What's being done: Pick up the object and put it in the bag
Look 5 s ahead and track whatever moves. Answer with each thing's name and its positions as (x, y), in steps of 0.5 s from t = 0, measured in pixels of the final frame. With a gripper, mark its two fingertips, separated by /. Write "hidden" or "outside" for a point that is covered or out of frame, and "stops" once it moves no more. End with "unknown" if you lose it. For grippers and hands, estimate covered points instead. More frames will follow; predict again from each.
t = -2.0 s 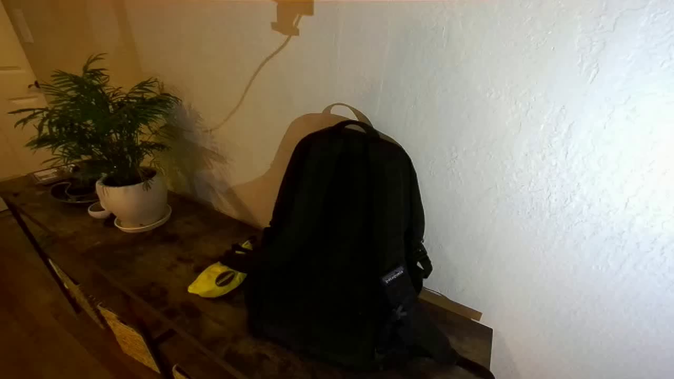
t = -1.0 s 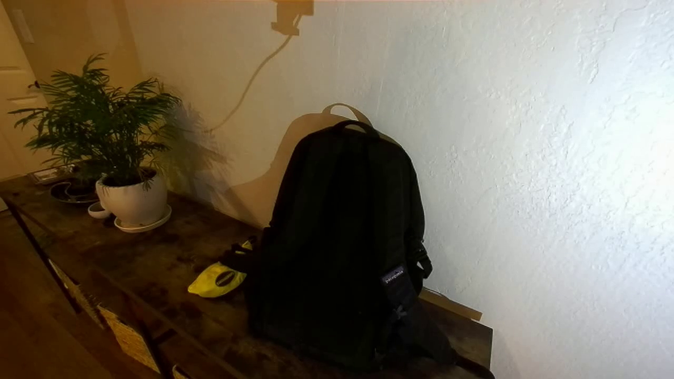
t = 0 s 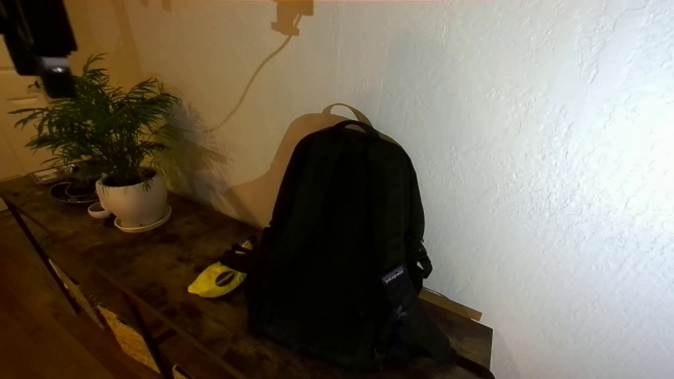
gripper: (71, 95)/(42, 76) (175, 159)/(146, 144) (182, 175)/(155, 160) (185, 178)/(158, 162) (209, 207)/(183, 189) (220, 224)/(195, 206) (221, 226)/(196, 207) (206, 246)/(183, 226) (214, 265)/(191, 246) (220, 278)/(198, 259) (228, 284)/(205, 268)

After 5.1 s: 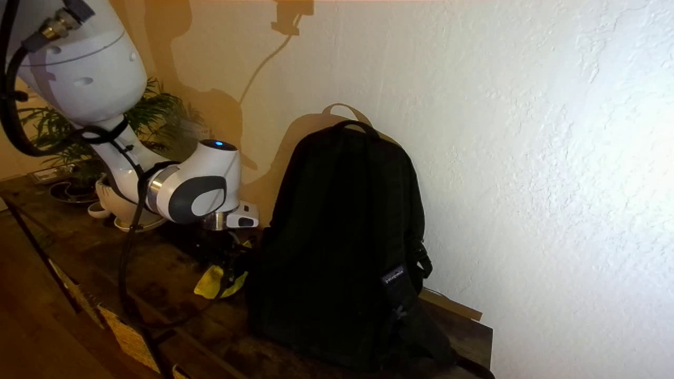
gripper: (229, 284)/(205, 268) (237, 280)/(209, 270) (233, 270)/(203, 262) (233, 268)/(203, 260) (242, 267)/(212, 260) (257, 254)/(228, 248) (254, 252)/(225, 247) (252, 257)/(223, 251) (248, 269)/(219, 261) (241, 269)/(214, 259) (240, 271)/(213, 260)

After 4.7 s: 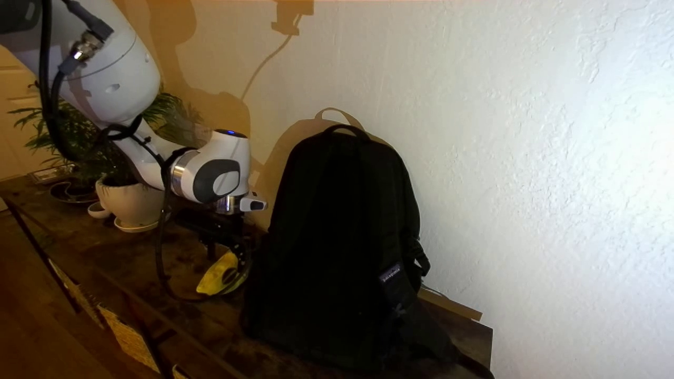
yellow plush banana: (224, 272) (223, 272) (220, 270) (217, 268) (216, 261) (220, 241) (222, 219) (213, 226) (204, 248) (202, 265) (204, 271)
gripper: (240, 270)/(213, 259) (240, 271)/(213, 260) (236, 274)/(218, 267) (224, 270)/(220, 269) (222, 263)/(220, 263) (225, 242)/(223, 241) (229, 216)/(227, 215) (218, 224)/(215, 224) (207, 253)/(205, 253) (206, 263)/(204, 263) (213, 264)/(200, 260)

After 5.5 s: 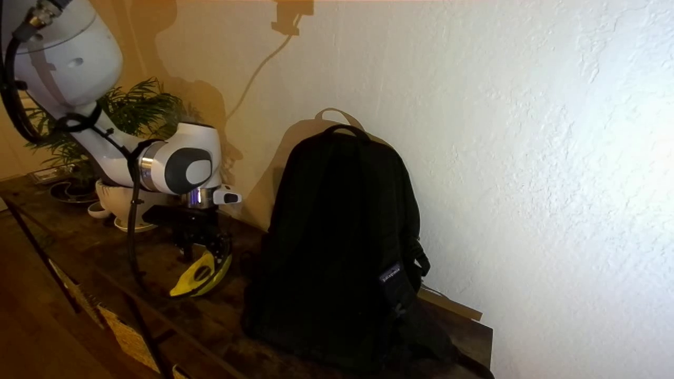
yellow plush banana: (204, 272) (205, 272) (205, 272) (206, 272) (206, 271) (203, 273) (201, 273) (198, 271) (199, 268) (205, 246) (213, 224)
gripper: (218, 269)/(191, 262) (223, 267)/(191, 262) (231, 277)/(200, 270) (233, 267)/(205, 256) (231, 271)/(203, 259) (220, 272)/(193, 258) (217, 272)/(192, 259) (211, 271)/(197, 264) (208, 266)/(200, 261) (213, 246)/(204, 242) (221, 219)/(212, 215)

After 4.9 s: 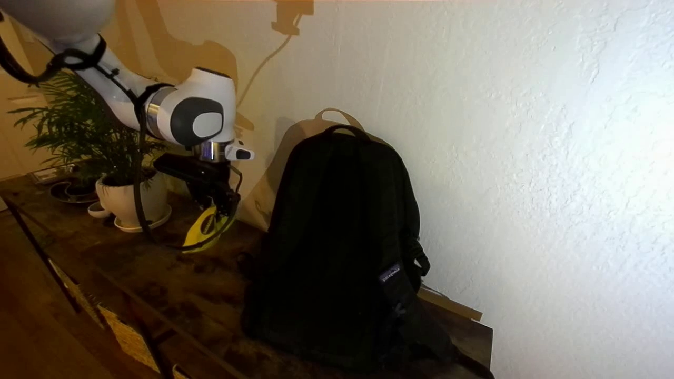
yellow plush banana: (210, 227) (220, 216) (221, 205) (218, 198) (231, 187) (242, 175) (252, 177) (259, 179) (264, 182) (270, 184) (275, 186)
gripper: (218, 223)/(209, 220) (229, 213)/(220, 209) (228, 203)/(223, 199) (217, 197)/(216, 192) (234, 188)/(233, 184) (242, 174)/(242, 171) (251, 176)/(253, 173) (260, 183)/(262, 180) (260, 184)/(261, 180) (266, 185)/(267, 182) (275, 187)/(276, 183)

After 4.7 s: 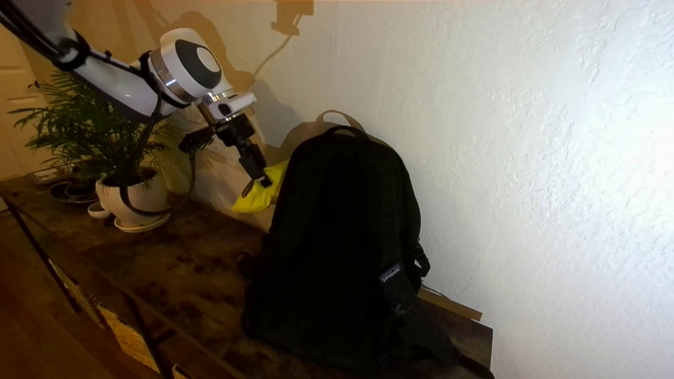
yellow plush banana: (272, 185) (278, 187) (285, 184) (289, 178) (289, 174) (296, 179) (313, 186) (319, 189) (318, 191) (323, 194) (331, 207)
black backpack: (338, 255) (338, 255) (338, 256) (340, 258) (340, 260) (350, 268) (369, 277) (378, 280) (377, 280) (380, 282) (389, 289)
gripper: (270, 187)/(271, 183) (279, 186)/(279, 182) (287, 183)/(288, 179) (291, 177)/(293, 174) (292, 172)/(295, 169) (296, 177)/(301, 175) (325, 187)/(328, 183) (328, 190)/(332, 186) (325, 189)/(329, 186) (329, 191)/(332, 188) (339, 205)/(342, 201)

